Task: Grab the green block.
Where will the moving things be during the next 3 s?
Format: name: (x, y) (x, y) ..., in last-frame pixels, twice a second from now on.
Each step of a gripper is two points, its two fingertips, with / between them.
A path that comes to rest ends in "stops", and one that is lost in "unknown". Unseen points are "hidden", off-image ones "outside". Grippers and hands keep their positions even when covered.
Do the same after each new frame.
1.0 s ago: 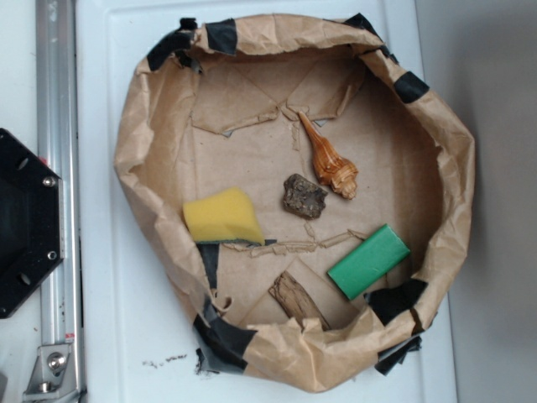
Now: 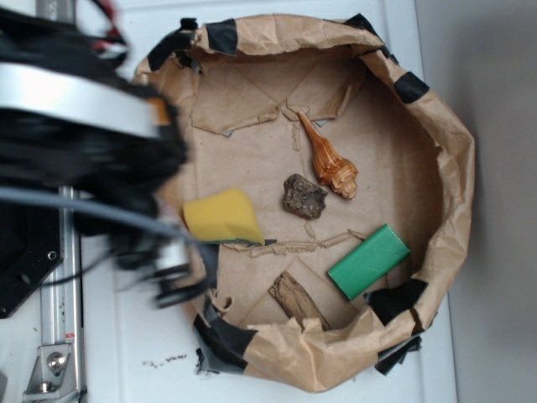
green block: (368, 261) (368, 261) (368, 261) (368, 261) (368, 261) (350, 241) (319, 207)
black robot gripper: (117, 164)/(134, 239) (193, 177)/(212, 247) (269, 191)/(290, 255) (332, 206)/(356, 264) (348, 230)/(373, 277) (337, 219)/(362, 262) (307, 186)/(331, 230)

